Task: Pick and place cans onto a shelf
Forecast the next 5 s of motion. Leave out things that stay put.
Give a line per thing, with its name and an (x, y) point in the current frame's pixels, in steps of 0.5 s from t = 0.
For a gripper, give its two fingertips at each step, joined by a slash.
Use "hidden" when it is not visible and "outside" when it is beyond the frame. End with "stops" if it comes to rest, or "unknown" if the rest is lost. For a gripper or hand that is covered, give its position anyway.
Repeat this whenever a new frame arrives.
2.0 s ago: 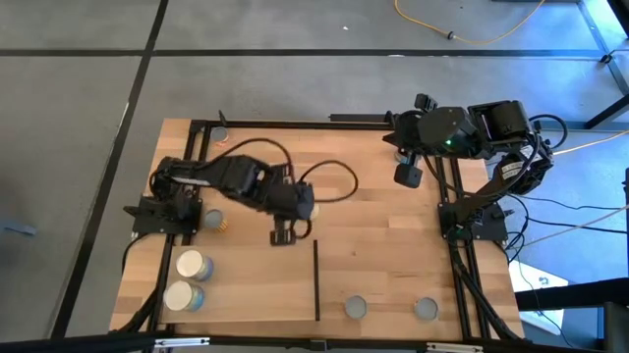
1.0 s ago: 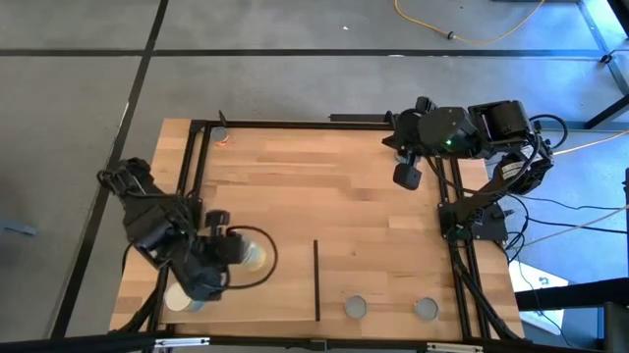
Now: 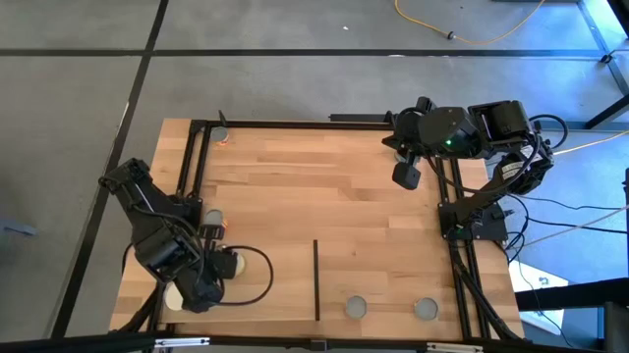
robot's left gripper: (221, 272)/(221, 272) (219, 272)/(219, 274) (219, 272)/(219, 275) (219, 272)/(218, 275) (222, 256)/(221, 259) (234, 192)/(235, 195) (234, 162)/(235, 164) (233, 150)/(234, 153) stops
robot's right gripper: (383, 143)/(383, 143) (383, 143)/(383, 143) (383, 143)/(383, 143) (383, 143)/(383, 143) (383, 143)/(383, 143) (384, 130)/(384, 130) (402, 130)/(405, 128) (401, 139)/(406, 137) (399, 146)/(404, 143) stops

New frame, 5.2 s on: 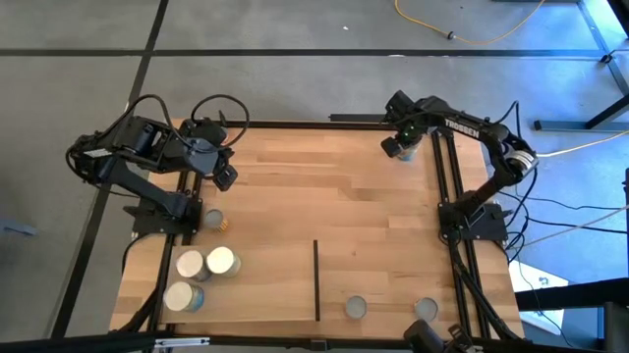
white-lidded can with blue label: (407, 148) (400, 146) hidden hidden hidden hidden hidden hidden hidden (306, 200) (306, 200)
robot's left gripper: (232, 150)/(234, 152) (233, 152)/(234, 154) (233, 152)/(234, 154) (233, 153)/(234, 155) (233, 154)/(234, 156) (234, 159)/(236, 161) (234, 161)/(236, 163) (234, 162)/(236, 165) (234, 163)/(236, 165) (234, 167)/(235, 169) (242, 178)/(242, 181)
robot's right gripper: (404, 146)/(404, 146) (397, 144)/(397, 144) (372, 147)/(372, 147) (340, 164)/(340, 164) (319, 179)/(319, 179) (312, 195)/(312, 195) (311, 205)/(311, 205) (312, 206)/(311, 204) (306, 203)/(306, 201) (305, 186)/(304, 184) (323, 186)/(323, 183)

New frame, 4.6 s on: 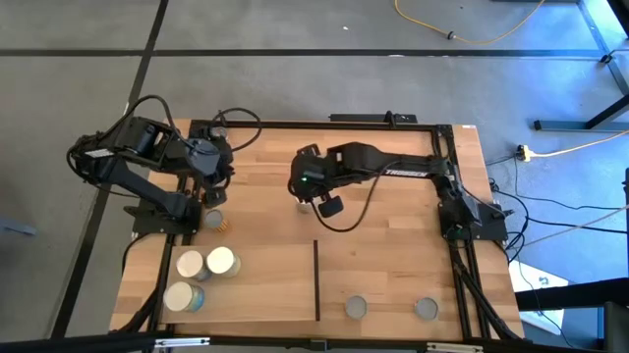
robot's left gripper: (234, 170)/(235, 173) (249, 180)/(249, 183) (270, 201)/(269, 201) (283, 195)/(282, 199) (298, 204)/(297, 207) (300, 201)/(298, 204) (299, 203)/(297, 205) (298, 202)/(296, 205) (300, 201)/(298, 204) (303, 202)/(303, 202) (297, 200)/(297, 200)
robot's right gripper: (308, 186)/(307, 184) (332, 183)/(331, 181) (366, 164)/(366, 163) (374, 155)/(374, 154) (379, 153)/(379, 151) (386, 146)/(386, 144) stops

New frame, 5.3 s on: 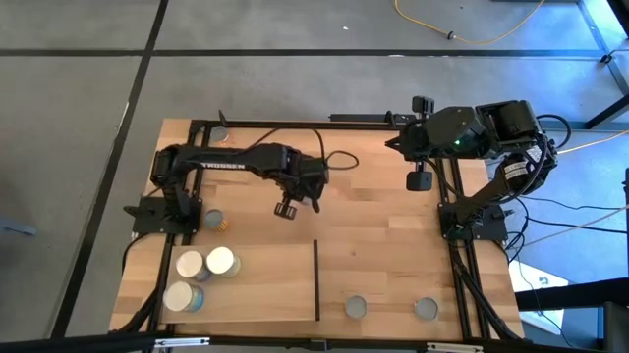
white-lidded can with blue label: (304, 193) hidden hidden (286, 255) (277, 260) (272, 259) hidden hidden hidden (271, 260) (270, 265)
robot's left gripper: (302, 193)/(302, 193) (291, 188)/(291, 188) (289, 221)/(289, 221) (270, 262)/(270, 262) (265, 266)/(265, 266) (264, 267)/(263, 267) (264, 266)/(263, 268) (267, 262)/(267, 262) (279, 233)/(279, 233) (276, 236)/(276, 236) (274, 244)/(274, 244)

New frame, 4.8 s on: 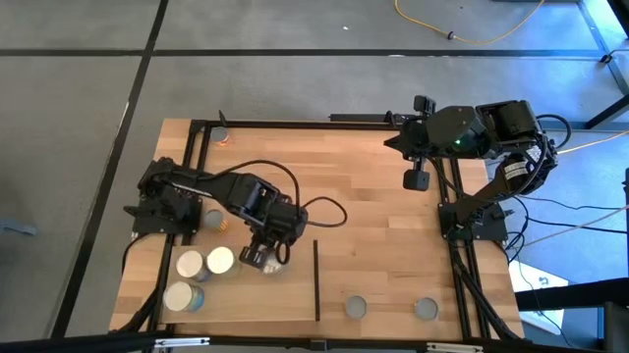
white-lidded can with blue label: (271, 261) (267, 271) (261, 280) (260, 280) (259, 280) (259, 280) hidden hidden (254, 283) (249, 285) (247, 285)
robot's left gripper: (275, 241)/(275, 241) (268, 255)/(268, 255) (262, 262)/(262, 262) (268, 266)/(268, 266) (273, 272)/(273, 272) (286, 268)/(286, 268) (288, 274)/(288, 274) (276, 275)/(276, 275) (279, 278)/(279, 278) (270, 282)/(270, 282) (272, 262)/(272, 262)

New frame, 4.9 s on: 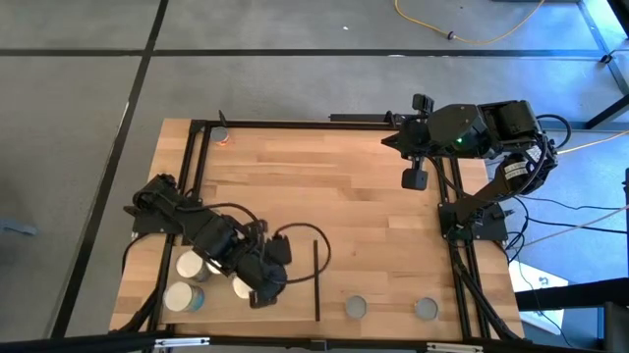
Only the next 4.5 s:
white-lidded can with blue label: (247, 285) (247, 285) (247, 285) (244, 289) (242, 292) (239, 295) (235, 297) (228, 299) (220, 298) (218, 299)
robot's left gripper: (276, 268)/(276, 268) (269, 264)/(269, 264) (257, 262)/(257, 262) (246, 275)/(246, 275) (258, 273)/(258, 273) (267, 291)/(267, 291) (258, 297)/(258, 297) (249, 299)/(249, 299) (238, 298)/(238, 298) (249, 290)/(249, 290)

